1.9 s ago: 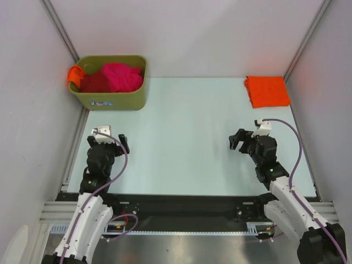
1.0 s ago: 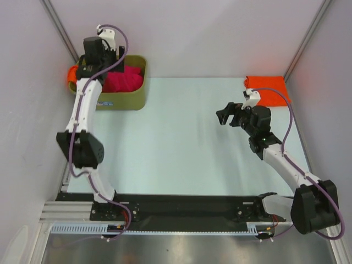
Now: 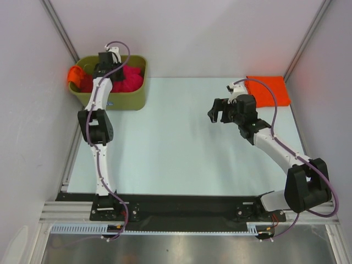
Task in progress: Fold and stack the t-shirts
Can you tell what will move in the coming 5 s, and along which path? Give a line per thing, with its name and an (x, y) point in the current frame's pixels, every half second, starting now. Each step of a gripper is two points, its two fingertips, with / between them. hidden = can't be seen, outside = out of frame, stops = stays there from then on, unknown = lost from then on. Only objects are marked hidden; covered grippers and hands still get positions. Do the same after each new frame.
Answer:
pink t-shirt: (123, 79) (124, 70) (137, 126) (176, 140) (178, 138) (178, 137) (176, 140) (195, 141) stops
robot's left gripper: (124, 76)/(124, 76) (103, 34)/(103, 34) (126, 64)/(126, 64) (173, 106)/(181, 112) (151, 119)/(161, 127) (128, 131)/(141, 135) (125, 130)/(139, 134) (148, 130)/(158, 138) (155, 139)/(165, 150) (165, 143)/(165, 143) (153, 127)/(153, 127)
robot's right gripper: (209, 113)/(224, 111) (208, 110)/(223, 107) (210, 108)/(226, 104) (215, 119)/(231, 118) (189, 152)/(201, 146) (168, 158)/(175, 150) (175, 136)/(175, 136) (247, 129)/(247, 129) (253, 144)/(253, 144) (254, 143)/(254, 143) (274, 102)/(274, 102)

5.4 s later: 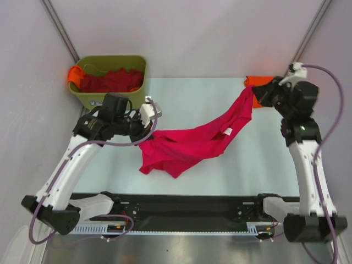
pink t-shirt: (197, 140) (190, 137) (189, 137) (189, 137) (190, 137) (191, 131) (192, 122) (191, 92) (190, 59) (186, 75) (191, 119)
robot's left gripper: (153, 137)/(153, 137) (170, 113)/(176, 119) (146, 128)/(156, 136) (141, 156)/(149, 167) (146, 169)/(147, 170) (132, 134)/(132, 134) (115, 104)/(115, 104) (117, 102)/(117, 102) (107, 34)/(107, 34) (122, 84)/(122, 84) (129, 146)/(129, 146)
robot's right gripper: (254, 88)/(254, 88) (243, 93)/(249, 96) (211, 124)/(219, 124) (186, 146)/(194, 144) (188, 139)/(188, 139) (235, 125)/(235, 125) (255, 110)/(255, 110) (244, 105)/(244, 105) (258, 22)/(258, 22) (243, 74)/(243, 74) (233, 141)/(233, 141)

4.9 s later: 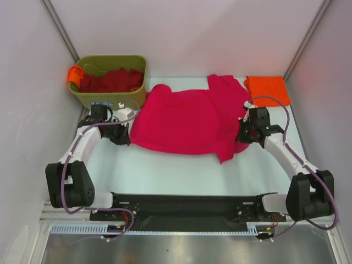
pink t-shirt: (192, 118) (190, 120) (190, 120) (190, 120) (195, 119) (203, 113) (194, 64) (194, 96) (196, 128) (194, 135) (194, 135)
robot's left gripper: (130, 142)/(130, 142) (128, 145)/(128, 145) (128, 144)/(128, 144) (128, 145)/(128, 145) (122, 152)/(122, 152) (137, 102)/(137, 102) (123, 29)/(123, 29) (136, 118)/(136, 118) (128, 160)/(128, 160) (122, 168)/(122, 168) (123, 168)/(123, 168)
robot's right gripper: (236, 139)/(236, 139) (210, 128)/(215, 127) (227, 142)/(240, 145) (227, 154)/(228, 154) (248, 157)/(248, 157) (256, 93)/(256, 93) (290, 16)/(290, 16) (254, 127)/(254, 127) (237, 174)/(237, 174) (233, 163)/(246, 171) (248, 150)/(257, 157)

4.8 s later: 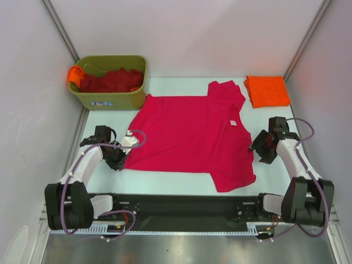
pink t-shirt: (194, 135) (195, 135) (202, 137) (203, 137) (203, 137) (203, 137) (203, 137) (203, 137) (203, 133) (202, 125) (202, 123)
robot's left gripper: (122, 168)/(122, 168) (124, 167)/(124, 167) (130, 168)/(130, 168) (124, 159)/(128, 164) (133, 171)/(133, 180) (136, 167)/(136, 167) (139, 163)/(139, 163) (138, 163)/(138, 163) (138, 155)/(138, 155) (139, 139)/(139, 139) (137, 135)/(137, 135)
robot's right gripper: (249, 152)/(259, 160) (252, 153)/(252, 153) (266, 168)/(266, 168) (265, 158)/(271, 171) (254, 170)/(261, 181) (255, 172)/(263, 184) (248, 180)/(255, 190) (250, 184)/(250, 184) (254, 161)/(254, 161) (252, 140)/(252, 140) (250, 134)/(250, 134)

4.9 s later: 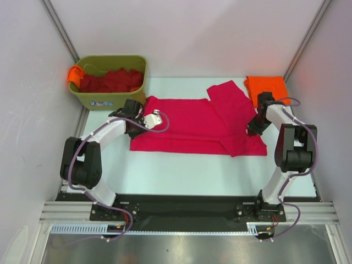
pink t-shirt: (202, 123) (202, 123) (202, 123) (202, 123) (203, 124) (203, 127) (202, 136) stops
robot's left gripper: (137, 134)/(137, 134) (133, 124)/(137, 130) (133, 129)/(136, 135) (133, 140)/(136, 150) (137, 148)/(137, 148) (136, 155)/(136, 155) (133, 163)/(135, 173) (147, 158)/(148, 161) (146, 155)/(147, 158) (142, 148)/(144, 152) (140, 137)/(144, 142)
robot's right gripper: (250, 135)/(250, 135) (248, 125)/(255, 131) (266, 145)/(272, 153) (256, 153)/(261, 161) (261, 150)/(265, 157) (265, 160)/(265, 160) (267, 162)/(271, 170) (230, 144)/(230, 144) (211, 153)/(211, 153) (210, 146)/(210, 146) (212, 134)/(212, 134)

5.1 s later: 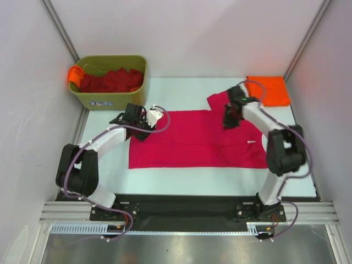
robot's left gripper: (143, 131)/(148, 137) (178, 131)/(182, 139) (180, 138)/(184, 146) (180, 138)/(183, 146) (179, 137)/(182, 146) (177, 136)/(181, 145) (177, 137)/(180, 145) (177, 137)/(180, 145) (177, 137)/(180, 145) (176, 136)/(180, 144) (184, 129)/(188, 138)
robot's right gripper: (225, 129)/(225, 129) (261, 145)/(265, 150) (256, 143)/(256, 143) (251, 132)/(251, 132) (244, 122)/(248, 127) (248, 139)/(255, 146) (242, 143)/(247, 148) (238, 142)/(241, 146) (236, 133)/(236, 133) (225, 126)/(230, 131) (221, 116)/(228, 122)

